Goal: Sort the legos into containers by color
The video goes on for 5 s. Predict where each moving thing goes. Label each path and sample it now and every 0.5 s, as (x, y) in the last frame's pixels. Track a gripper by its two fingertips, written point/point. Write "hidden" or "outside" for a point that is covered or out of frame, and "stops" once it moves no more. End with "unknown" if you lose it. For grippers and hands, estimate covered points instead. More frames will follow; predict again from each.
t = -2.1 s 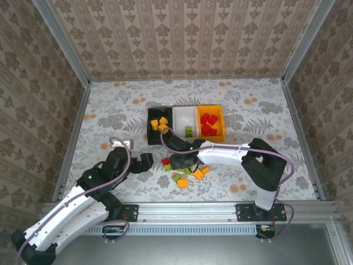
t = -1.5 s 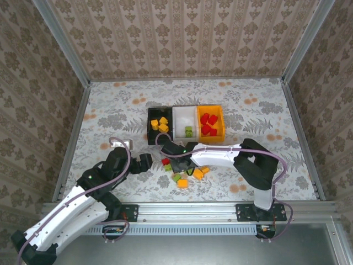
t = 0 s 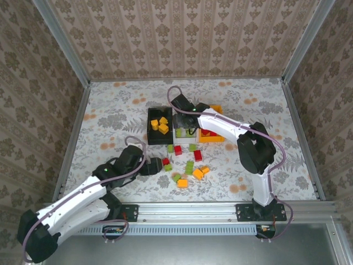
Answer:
small green lego brick: (168, 167) hidden hidden hidden hidden hidden hidden (190, 126) stops
robot's left gripper: (141, 164)/(159, 163) (158, 167)/(174, 168) (165, 166)/(173, 166) (161, 161)/(167, 162) (183, 123)/(189, 124) (184, 121)/(196, 122) (169, 127)/(188, 131) (142, 159)/(161, 159) (140, 165)/(158, 164) (141, 166)/(159, 164) (154, 159)/(171, 161)
robot's right gripper: (179, 122)/(192, 121) (187, 128)/(201, 127) (191, 132)/(205, 131) (195, 133)/(209, 132) (204, 140)/(218, 140) (207, 146)/(221, 146) (197, 155)/(210, 153) (196, 156)/(204, 155) (201, 143)/(207, 143) (205, 124)/(212, 124) (200, 121)/(214, 123)

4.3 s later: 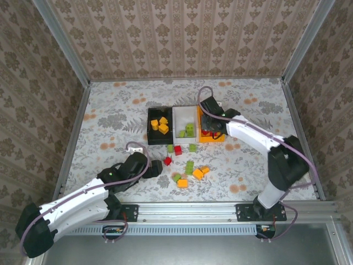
small red lego brick: (167, 161) hidden hidden hidden hidden hidden hidden (210, 118) (210, 118) (210, 118) hidden
robot's left gripper: (140, 166)/(158, 164) (146, 162)/(164, 163) (160, 159)/(173, 161) (168, 160)/(172, 162) (200, 121)/(205, 122) (205, 112)/(216, 115) (192, 110)/(210, 115) (148, 146)/(167, 147) (137, 160)/(156, 158) (137, 159)/(156, 157) (142, 159)/(161, 159)
robot's right gripper: (206, 124)/(212, 124) (200, 120)/(214, 121) (205, 125)/(219, 126) (211, 126)/(225, 129) (220, 139)/(234, 142) (222, 142)/(237, 146) (209, 148)/(224, 149) (191, 150)/(206, 150) (189, 148)/(201, 148) (193, 146)/(198, 146) (180, 125)/(186, 125)

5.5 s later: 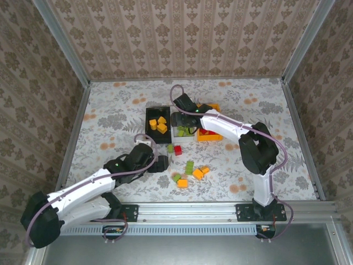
square red lego brick: (178, 150) hidden hidden hidden hidden hidden hidden hidden hidden hidden (202, 115)
robot's left gripper: (147, 160)/(165, 160) (161, 154)/(178, 156) (175, 148)/(187, 150) (181, 148)/(193, 151) (181, 146)/(195, 150) (181, 150)/(193, 154) (185, 149)/(192, 151) (203, 115)/(211, 116) (203, 108)/(212, 110) (191, 107)/(210, 110) (161, 142)/(180, 144)
robot's right gripper: (176, 120)/(189, 120) (185, 122)/(199, 122) (197, 130)/(211, 130) (205, 127)/(220, 128) (207, 128)/(221, 130) (212, 124)/(226, 127) (216, 124)/(230, 127) (222, 128)/(236, 132) (222, 132)/(236, 136) (209, 143)/(224, 145) (193, 168)/(204, 164)

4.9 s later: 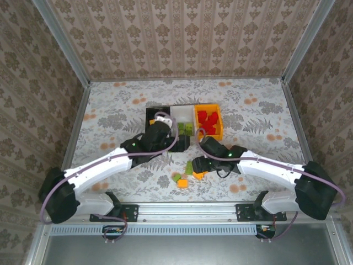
square orange lego brick: (198, 174) (198, 174) hidden hidden hidden (156, 133) (161, 133) stops
robot's left gripper: (168, 136)/(187, 138) (145, 146)/(164, 145) (141, 149)/(160, 147) (140, 150)/(159, 148) (137, 154)/(156, 151) (132, 158)/(150, 155) (132, 159)/(151, 155) (133, 160)/(151, 157) (133, 161)/(151, 156) (133, 161)/(150, 157) (132, 164)/(150, 159)
robot's right gripper: (196, 166)/(208, 162) (191, 173)/(201, 167) (195, 174)/(201, 169) (193, 165)/(198, 162) (173, 127)/(179, 125) (150, 125)/(158, 123) (164, 133)/(177, 130) (203, 170)/(218, 167) (202, 173)/(213, 170) (201, 169)/(208, 168) (159, 130)/(165, 129)

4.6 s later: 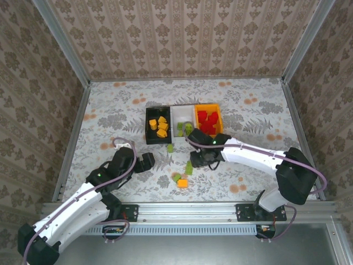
small green lego brick: (170, 148) (170, 148) (170, 148) (170, 148) hidden hidden hidden hidden (182, 122) stops
robot's left gripper: (133, 161)/(150, 157) (132, 165)/(149, 160) (133, 166)/(150, 161) (155, 152)/(172, 154) (163, 148)/(173, 149) (168, 148)/(172, 149) (175, 129)/(179, 130) (179, 120)/(189, 121) (166, 124)/(185, 126) (147, 148)/(166, 149) (138, 152)/(157, 151)
robot's right gripper: (195, 162)/(202, 161) (154, 127)/(160, 126) (148, 121)/(161, 118) (177, 127)/(191, 126) (192, 127)/(207, 128) (196, 126)/(210, 127) (201, 132)/(216, 133) (205, 138)/(219, 140) (191, 159)/(205, 158) (182, 165)/(196, 163) (196, 167)/(202, 166)

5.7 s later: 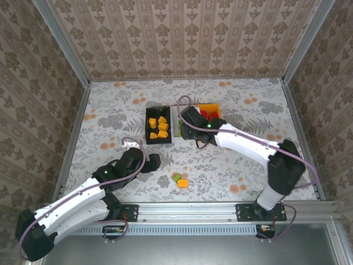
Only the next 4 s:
small green lego brick: (176, 177) (176, 177) (176, 177) hidden hidden hidden hidden (184, 128) (184, 128)
robot's left gripper: (137, 159)/(156, 157) (140, 162)/(158, 161) (156, 171)/(173, 174) (169, 169)/(183, 173) (164, 175)/(173, 178) (167, 175)/(172, 177) (172, 145)/(177, 146) (182, 119)/(187, 120) (174, 113)/(192, 115)
robot's right gripper: (185, 130)/(191, 130) (175, 121)/(186, 120) (184, 127)/(197, 126) (193, 135)/(207, 135) (196, 134)/(209, 135) (197, 134)/(210, 134) (202, 136)/(216, 137) (206, 140)/(220, 141) (198, 150)/(212, 149)

